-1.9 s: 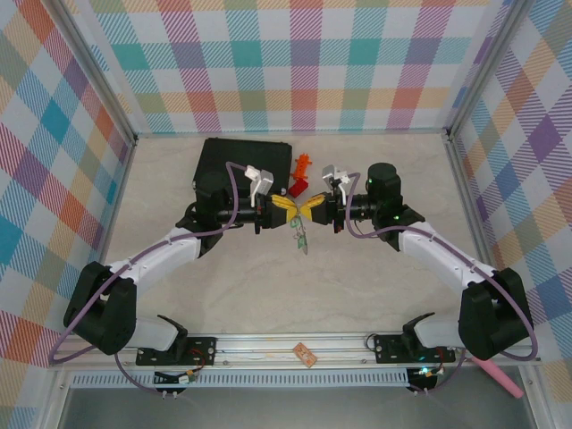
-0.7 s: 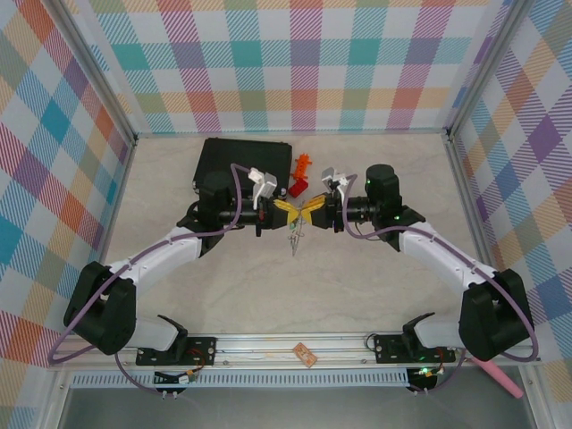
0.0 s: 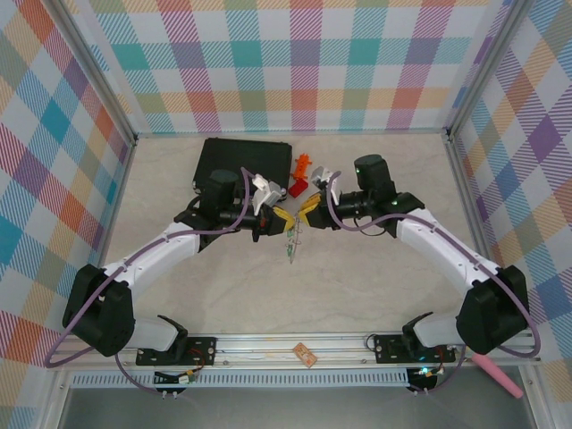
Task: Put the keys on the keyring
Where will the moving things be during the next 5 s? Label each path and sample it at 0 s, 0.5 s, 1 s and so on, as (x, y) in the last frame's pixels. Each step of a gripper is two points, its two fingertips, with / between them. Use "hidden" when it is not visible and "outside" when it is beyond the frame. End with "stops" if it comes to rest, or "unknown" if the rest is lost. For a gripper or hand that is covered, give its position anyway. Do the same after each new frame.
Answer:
large flat metal keyring: (295, 236) (296, 238) (295, 239) (296, 235) (298, 227) (300, 215) (300, 212) (301, 214) (317, 209) (309, 207) (304, 212)
key with green tag: (291, 230) (291, 231) (290, 232) (293, 229) (295, 221) (293, 207) (293, 204) (294, 205) (302, 207) (303, 206) (299, 203)
key with green tag: (290, 248) (291, 250) (290, 251) (293, 248) (298, 240) (301, 224) (300, 221) (297, 223) (307, 223) (315, 222) (304, 219)
robot's left gripper: (294, 222)/(294, 222) (294, 223)/(294, 223) (294, 224)/(294, 224) (293, 219)/(295, 223) (287, 201)/(291, 209) (290, 201)/(294, 209) (293, 203)/(297, 211) (299, 208)/(299, 208) (309, 211)/(309, 211) (307, 213)/(307, 213) (298, 207)/(299, 208)
robot's right gripper: (300, 216)/(301, 210) (297, 224)/(299, 219) (296, 225)/(297, 222) (297, 223)/(297, 223) (302, 209)/(302, 209) (302, 194)/(302, 194) (301, 194)/(301, 194) (300, 194)/(300, 194) (302, 193)/(302, 193) stops

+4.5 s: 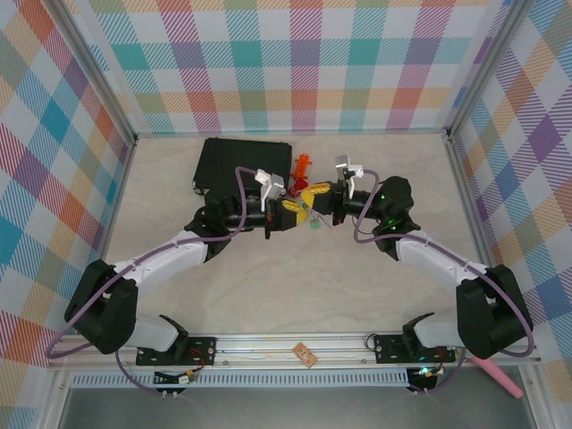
large flat metal keyring: (309, 207) (304, 212) (299, 217) (293, 222) (308, 217) (322, 212) (337, 207) (349, 196) (359, 196) (354, 203) (346, 207)
key with green tag: (303, 206) (299, 203) (294, 201) (290, 198) (304, 195) (319, 192) (333, 189) (351, 184) (358, 182) (349, 192) (339, 201)
key with green tag: (315, 222) (304, 219) (294, 217) (284, 214) (301, 215) (318, 215) (335, 215) (334, 209) hidden hidden hidden
robot's left gripper: (307, 213)/(307, 214) (298, 207)/(298, 207) (292, 201)/(292, 201) (291, 204)/(291, 204) (294, 197)/(294, 197) (313, 195)/(313, 195) (335, 192)/(335, 192) (351, 183)/(351, 183) (364, 182)/(364, 182) (354, 188)/(354, 188) (339, 196)/(339, 197)
robot's right gripper: (302, 194)/(302, 194) (305, 196)/(305, 196) (305, 199)/(305, 199) (304, 204)/(305, 200) (313, 214)/(324, 199) (341, 207)/(367, 195) (362, 214)/(392, 206) (367, 213)/(398, 207) stops

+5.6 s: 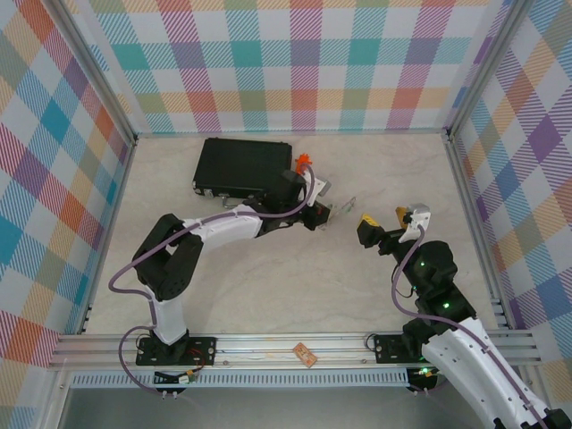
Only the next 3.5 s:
large flat metal keyring: (337, 211) (324, 223) (316, 228) stops
key with green tag: (327, 213) hidden hidden hidden (292, 256) stops
key with green tag: hidden (318, 239) (329, 249) stops
robot's left gripper: (328, 212)/(329, 212) (315, 237)/(316, 237) (299, 251)/(300, 251) (289, 259)/(289, 260) (279, 258)/(289, 264) (237, 210)/(269, 217) (159, 202)/(194, 193) (158, 216)/(190, 208)

